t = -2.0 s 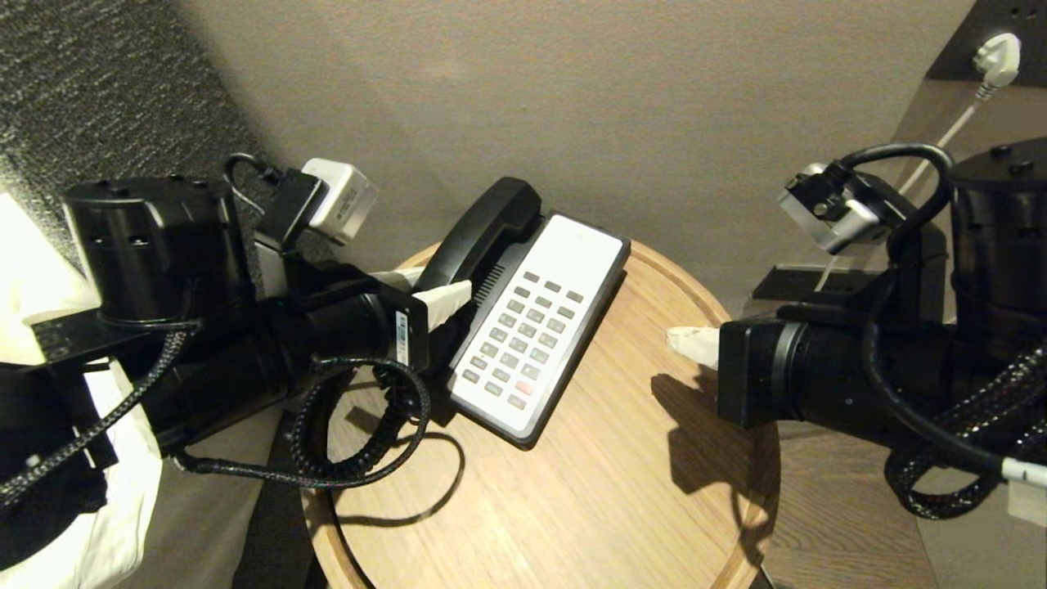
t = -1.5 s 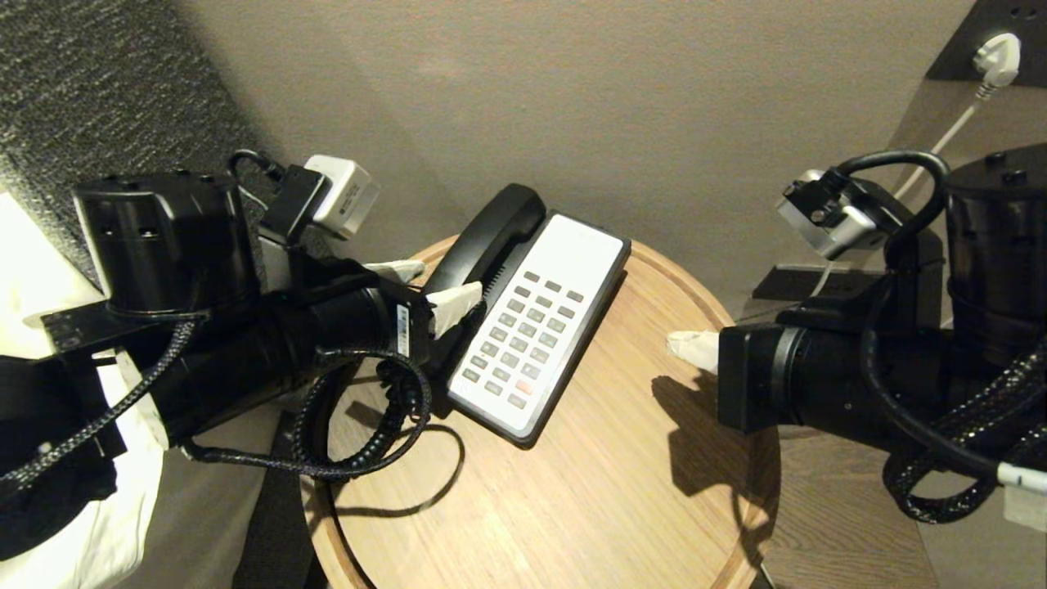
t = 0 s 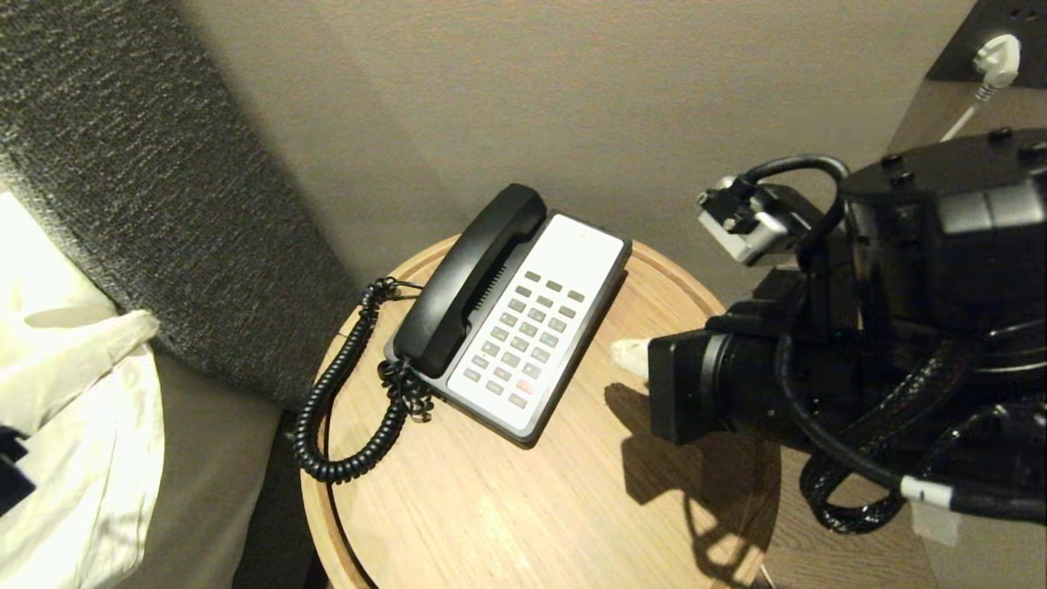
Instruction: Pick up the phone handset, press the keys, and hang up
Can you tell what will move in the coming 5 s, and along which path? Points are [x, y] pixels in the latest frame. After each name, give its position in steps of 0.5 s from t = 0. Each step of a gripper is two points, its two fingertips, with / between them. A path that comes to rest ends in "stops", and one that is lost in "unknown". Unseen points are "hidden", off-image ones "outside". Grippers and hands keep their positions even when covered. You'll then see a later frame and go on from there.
robot's left gripper: [144, 316]/[146, 316] [16, 328]/[17, 327] outside [1, 339]/[2, 338] [4, 342]/[4, 341] [9, 346]/[10, 346] [7, 347]/[8, 346] [14, 363]/[15, 363] [2, 363]/[2, 362] [3, 366]/[4, 366] [8, 370]/[8, 369]
robot's right gripper: [617, 350]/[619, 350] [530, 360]/[533, 359] [517, 374]/[520, 373] [525, 377]/[527, 376] [524, 393]/[526, 392] [521, 396]/[524, 395] [519, 399]/[522, 398] [521, 403]/[524, 402] [527, 409]/[529, 407] [516, 390]/[519, 389] [515, 395]/[518, 394]

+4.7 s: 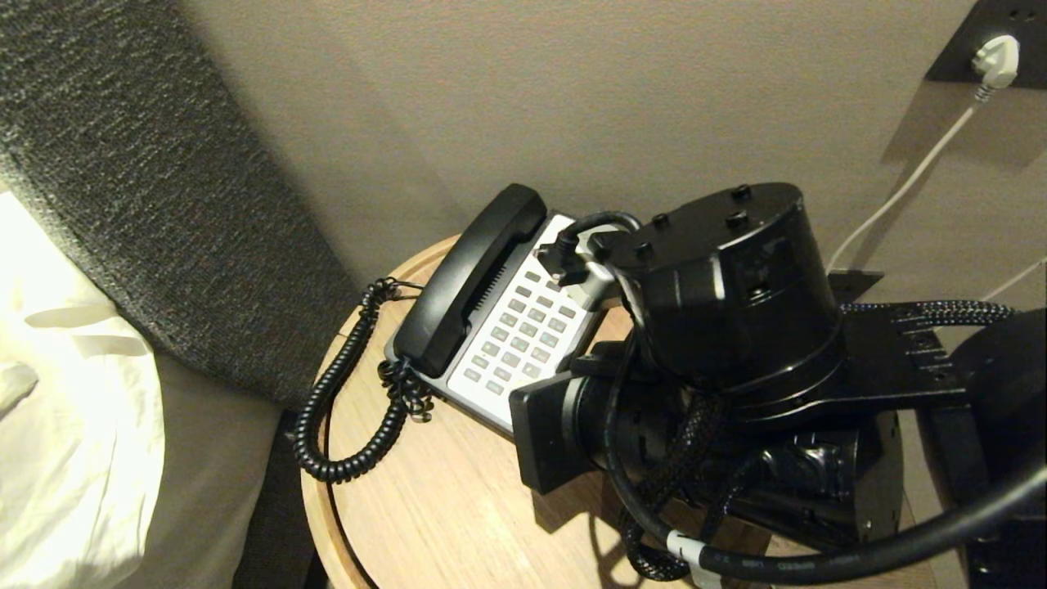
robot's right gripper: [516, 391]/[518, 390] [513, 398]/[516, 397] [512, 401]/[515, 399] [516, 397]/[518, 396] [516, 401]/[518, 400] [515, 401]/[518, 400] [517, 400]/[520, 399] [519, 403]/[521, 402] [522, 397]/[525, 396] [540, 391]/[543, 390] [529, 396]/[531, 394]

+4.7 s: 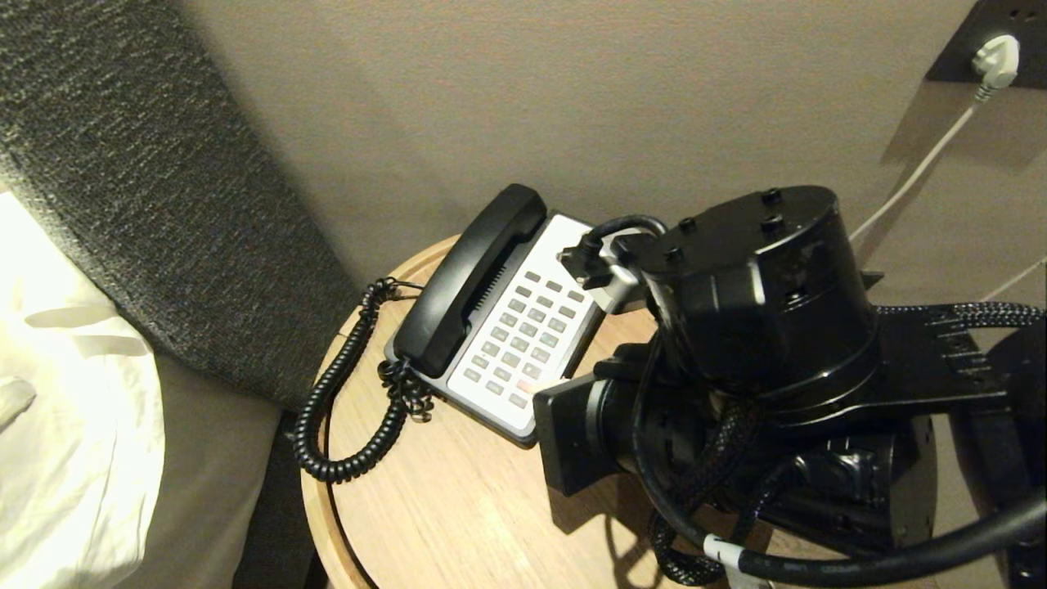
robot's left gripper: [4, 384]/[4, 383] outside outside outside outside outside [4, 393]/[4, 393] outside outside outside outside
robot's right gripper: [537, 392]/[540, 391] [527, 399]/[529, 397] [525, 399]/[528, 398] [523, 398]/[526, 397] [523, 399]/[525, 398] [528, 397]/[530, 396] [534, 385]/[537, 384] [559, 350]/[562, 350] [582, 335]/[584, 334] [593, 325]/[595, 324] [612, 334]/[614, 334]

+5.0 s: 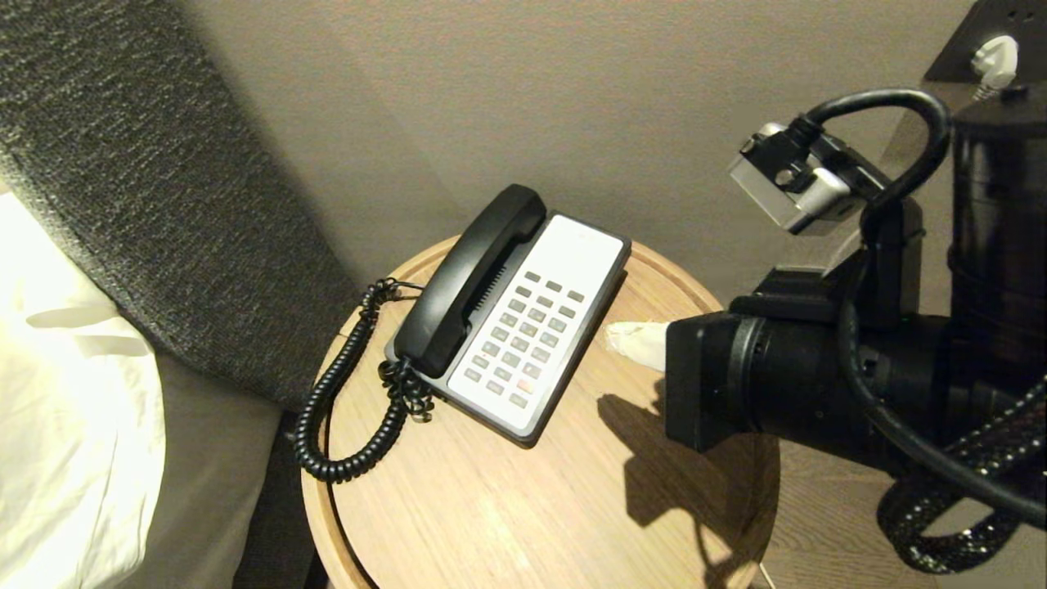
black phone handset: [468, 278] [468, 278] [468, 278] [468, 278] [468, 278] [468, 278] [468, 278] [468, 278] [470, 281] [476, 294] [482, 307]
robot's right gripper: [612, 334]/[614, 334] [635, 331]/[638, 330] [804, 290]/[806, 290] outside outside outside stops

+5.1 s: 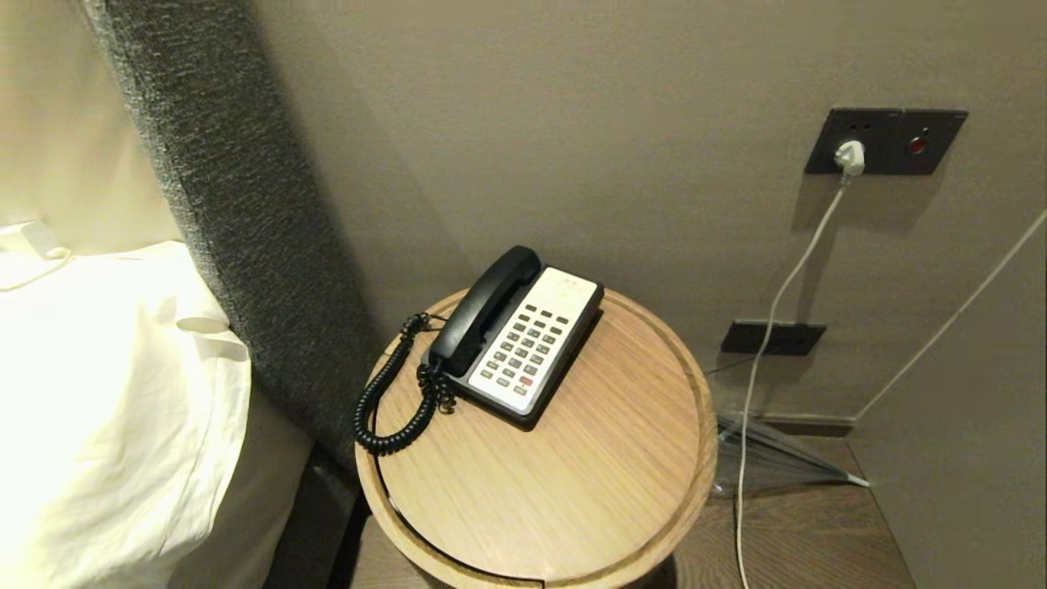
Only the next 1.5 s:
black phone handset: [483, 309] [485, 319] [488, 329] [491, 339]

